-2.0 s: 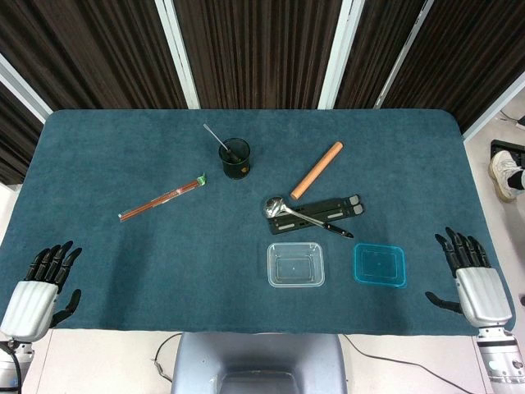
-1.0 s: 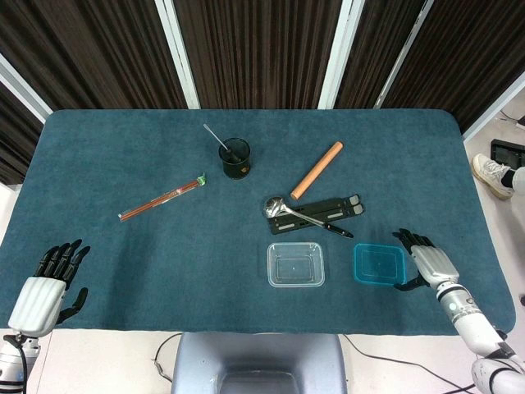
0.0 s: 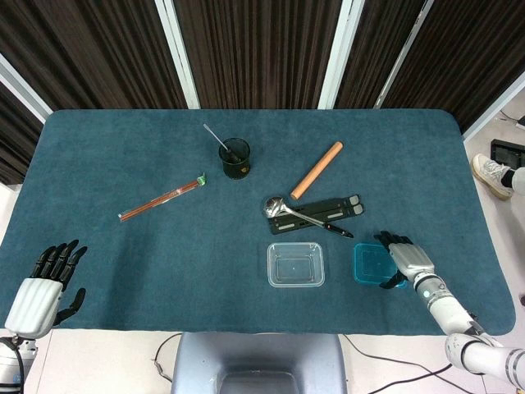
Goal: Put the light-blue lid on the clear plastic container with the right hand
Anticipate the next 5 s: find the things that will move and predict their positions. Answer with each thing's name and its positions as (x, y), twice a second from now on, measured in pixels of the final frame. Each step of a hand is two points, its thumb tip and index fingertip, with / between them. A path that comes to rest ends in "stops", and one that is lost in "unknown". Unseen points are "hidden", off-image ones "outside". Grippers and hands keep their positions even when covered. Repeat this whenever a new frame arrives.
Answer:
light-blue lid: (380, 265) (380, 265) (380, 265) (380, 265) (381, 264) (381, 264) (379, 261) (373, 255) (347, 248) (313, 251) (299, 260)
right robot hand: (380, 286)/(374, 236) (378, 286)/(371, 237) (377, 286)/(371, 237) (377, 285)/(371, 238) (377, 285)/(371, 239) (377, 285)/(371, 240) (376, 282)/(372, 237) (370, 276)/(367, 230) (345, 272)/(344, 219) (313, 275)/(308, 225) (300, 282)/(293, 235)

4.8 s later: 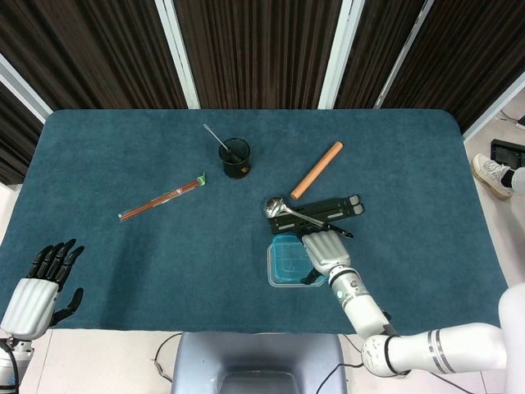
right robot hand: (301, 282)/(294, 234) (299, 284)/(290, 236) (296, 286)/(287, 238) (294, 287)/(284, 239) (294, 288)/(284, 240) (294, 288)/(284, 240) (294, 287)/(284, 239) (295, 287)/(284, 239) (299, 289)/(284, 238) stops

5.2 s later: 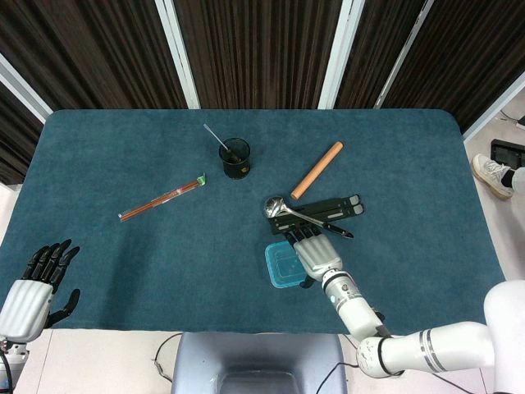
right robot hand: (300, 286)/(284, 233) (297, 280)/(281, 236) (290, 279)/(275, 239) stops

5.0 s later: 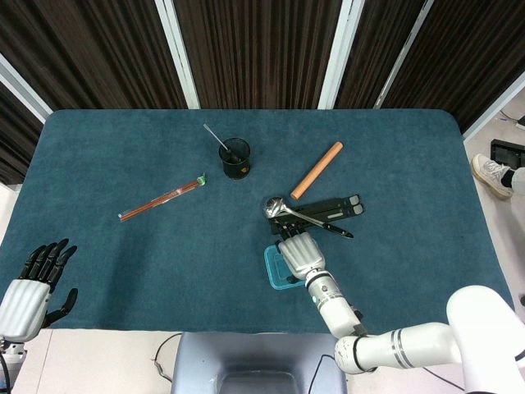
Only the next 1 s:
right robot hand: (288, 280)/(276, 242) (294, 274)/(280, 232) (357, 282)/(343, 222)

